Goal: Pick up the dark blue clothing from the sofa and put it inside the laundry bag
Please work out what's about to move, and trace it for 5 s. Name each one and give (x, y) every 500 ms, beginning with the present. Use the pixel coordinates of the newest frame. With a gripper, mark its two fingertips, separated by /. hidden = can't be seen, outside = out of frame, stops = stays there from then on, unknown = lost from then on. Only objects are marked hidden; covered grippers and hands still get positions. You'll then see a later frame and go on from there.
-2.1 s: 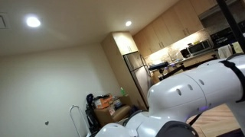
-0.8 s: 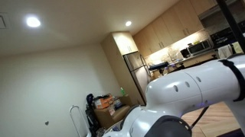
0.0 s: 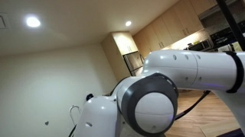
dark blue clothing: hidden hidden hidden hidden hidden hidden hidden hidden (124, 107) (123, 122) (125, 129)
gripper: outside outside outside outside outside outside (104, 130)/(102, 131) (104, 102)/(103, 102) (114, 87)/(113, 87) (114, 113)/(113, 112) (116, 114)/(115, 113)

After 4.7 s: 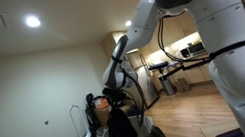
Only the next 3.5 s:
dark blue clothing: (121, 127) (127, 131) hidden hidden hidden hidden hidden hidden
gripper: (114, 111)/(113, 111) (121, 118)/(120, 117) (130, 128)/(129, 128) (129, 132)/(126, 132) (125, 116)/(117, 116) (112, 120)/(98, 122) outside outside

